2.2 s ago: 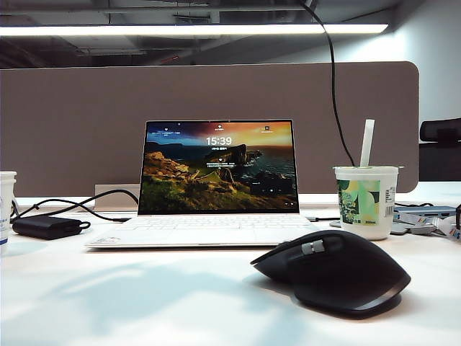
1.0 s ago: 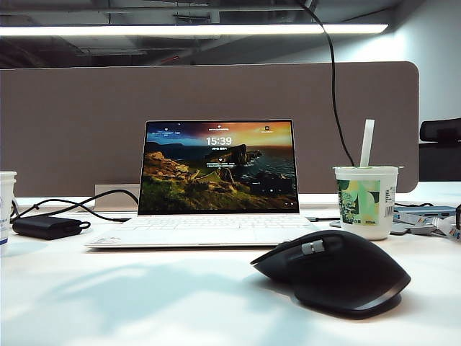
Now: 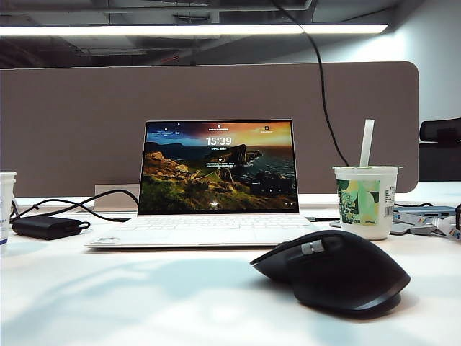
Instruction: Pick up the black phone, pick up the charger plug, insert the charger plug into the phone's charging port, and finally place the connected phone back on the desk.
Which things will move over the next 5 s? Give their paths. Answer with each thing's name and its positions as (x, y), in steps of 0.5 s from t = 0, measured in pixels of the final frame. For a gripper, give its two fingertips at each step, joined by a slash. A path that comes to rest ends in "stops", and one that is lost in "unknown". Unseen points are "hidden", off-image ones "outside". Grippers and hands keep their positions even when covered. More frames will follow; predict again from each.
black phone: hidden hidden hidden (177, 68) (163, 153) (151, 223) (149, 266) (150, 281) stops
charger plug with black cable: hidden hidden hidden (229, 43) (223, 97) (224, 175) (232, 231) (231, 244) stops
robot's left gripper: outside outside outside (195, 78)/(197, 75) (197, 170)/(200, 168) (180, 218)/(182, 215) (162, 269)/(191, 247) (135, 215)/(180, 196) (98, 52)/(99, 52) outside outside
robot's right gripper: outside outside outside outside outside outside outside (370, 6)/(371, 7) (424, 11)/(424, 11) outside outside

